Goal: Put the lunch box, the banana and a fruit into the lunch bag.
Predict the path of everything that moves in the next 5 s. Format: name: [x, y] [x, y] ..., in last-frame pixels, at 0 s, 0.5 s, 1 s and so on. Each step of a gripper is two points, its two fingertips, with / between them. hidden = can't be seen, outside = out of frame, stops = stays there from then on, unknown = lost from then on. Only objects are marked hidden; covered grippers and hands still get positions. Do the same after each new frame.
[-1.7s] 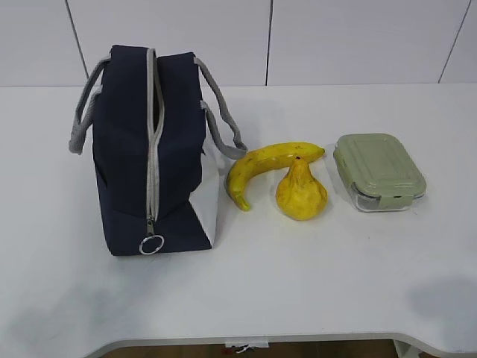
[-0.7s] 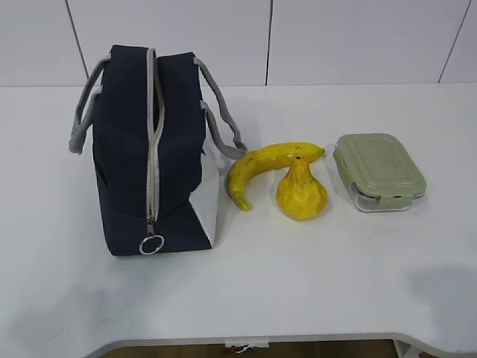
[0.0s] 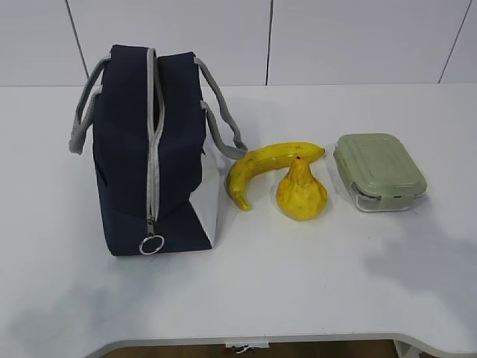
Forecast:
robot's right gripper: outside outside outside outside [474, 123]/outside [473, 123]/outside [443, 136]/[462, 161] [411, 148]/[426, 170] [395, 137]/[408, 157] [392, 157]/[407, 175] [391, 158]/[406, 176]

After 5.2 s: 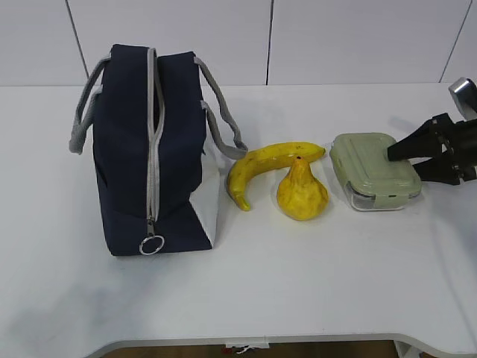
green-lidded lunch box: [376, 171] [375, 171] [374, 171] [375, 170] [379, 168] [382, 166] [389, 123] [346, 81] [297, 64] [248, 48] [213, 46]
robot's left gripper: outside outside outside outside outside outside outside outside [9, 120]/[33, 102] [72, 84]/[93, 67] [104, 97]/[123, 81]
robot's right gripper: [391, 157]/[406, 175] [389, 159]/[403, 178] [390, 160]/[401, 176] [390, 159]/[399, 175] [390, 160]/[399, 174] [397, 153]/[408, 168] [406, 108]/[418, 125] [364, 65]/[375, 85] [307, 52]/[317, 74] [269, 31]/[278, 57] [229, 15]/[241, 41]

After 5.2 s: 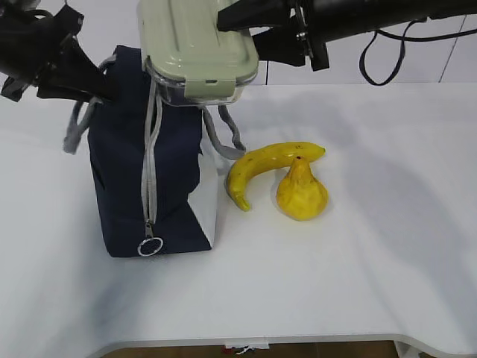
navy lunch bag: [152, 153] [155, 144] [157, 136] [154, 138] [143, 154] [142, 158] [142, 160] [140, 162] [134, 162] [124, 161] [119, 162]
green-lidded lunch box: [198, 48] [192, 72] [186, 97] [175, 123] [158, 151] [154, 159] [152, 163] [149, 167] [143, 173] [133, 178] [128, 181]
robot's left gripper: [114, 97]/[117, 95] [116, 89]/[116, 89] [133, 61]/[133, 60] [137, 59]/[138, 59] [110, 111]/[110, 111] [106, 117]/[106, 117] [103, 120]/[104, 120] [94, 128]/[95, 128] [83, 127]/[83, 127] [75, 124]/[76, 124] [66, 130]/[66, 130]
robot's right gripper: [219, 25]/[233, 49] [214, 46]/[228, 67] [220, 98]/[237, 111] [173, 100]/[192, 112] [156, 135]/[177, 143] [155, 146]/[175, 153] [156, 156]/[176, 163] [155, 156]/[179, 164] [153, 144]/[181, 150] [168, 96]/[200, 100] [214, 75]/[248, 79]

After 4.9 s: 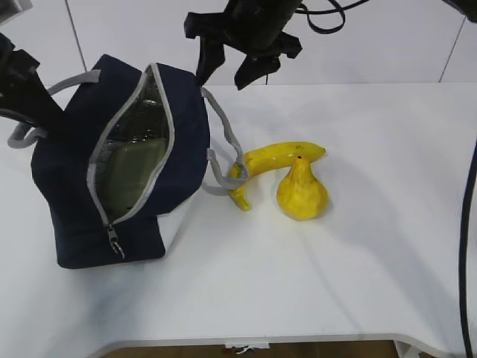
yellow banana: [267, 164] [267, 164] [267, 164] [267, 164] [267, 164] [267, 164] [267, 164] [267, 165] [264, 167] [259, 171] [241, 160]
robot's left gripper: [66, 130]/[66, 130] [63, 132]/[63, 132] [62, 132]/[63, 132] [62, 131]/[62, 131] [63, 129]/[63, 129] [63, 129]/[63, 129] [62, 129]/[63, 129] [60, 131]/[60, 131] stops
robot's right gripper: [202, 81]/[236, 85] [259, 62]/[292, 70] [269, 78]/[301, 91] [272, 111]/[303, 125] [280, 115]/[307, 134] [287, 139]/[311, 158] [281, 137]/[302, 158] [278, 141]/[298, 162] [274, 151]/[293, 171] [270, 157]/[280, 169] [245, 141]/[255, 153]

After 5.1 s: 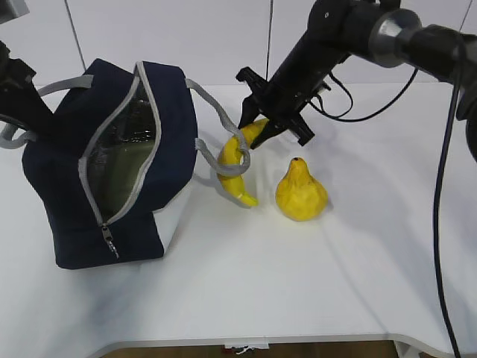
navy lunch bag: [110, 163] [110, 163] [112, 161] [118, 155] [119, 151] [121, 147] [120, 147] [118, 148] [115, 150] [112, 152] [109, 153]
yellow banana: [238, 158] [245, 79] [245, 38] [180, 30] [155, 70] [131, 109] [117, 129] [110, 138] [107, 141] [104, 143] [101, 145]
robot's left gripper: [57, 133]/[57, 133] [57, 133]/[57, 133] [57, 133]/[57, 133] [86, 98]/[86, 97] [97, 73]/[97, 73] [77, 75]/[77, 75] [70, 76]/[70, 76] [69, 79]/[69, 79] [69, 84]/[69, 84] [66, 90]/[66, 90] [60, 99]/[60, 99]
robot's right gripper: [243, 134]/[254, 146] [241, 49]/[255, 60] outside outside [117, 4]/[134, 21] [119, 70]/[135, 83] [110, 81]/[135, 102] [101, 59]/[127, 85] [132, 31]/[158, 52] outside [256, 43]/[286, 34]

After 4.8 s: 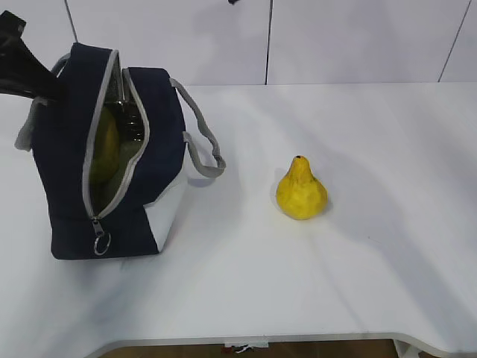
yellow pear: [302, 192] [302, 192] [302, 192] [302, 192] [302, 192] [302, 192] [302, 191] [304, 188] [280, 124] [199, 77] [154, 95]
robot's left gripper: [63, 96]/[63, 96] [58, 101]/[58, 101] [58, 104]/[58, 104] [57, 104]/[57, 104] [57, 105]/[57, 105] [57, 105]/[57, 105] [57, 104]/[57, 104] [57, 104]/[57, 104] [57, 104]/[57, 104] [59, 105]/[60, 105] [65, 99]/[66, 99]
robot's right gripper: [235, 1]/outside [288, 74]/[319, 63] [294, 90]/[327, 80] [284, 137]/[314, 128] [281, 158]/[310, 148] [279, 172]/[307, 163] [285, 172]/[312, 163] [291, 170]/[306, 165] [293, 112]/[307, 108] [190, 12]/[206, 18] [144, 76]/[157, 82]

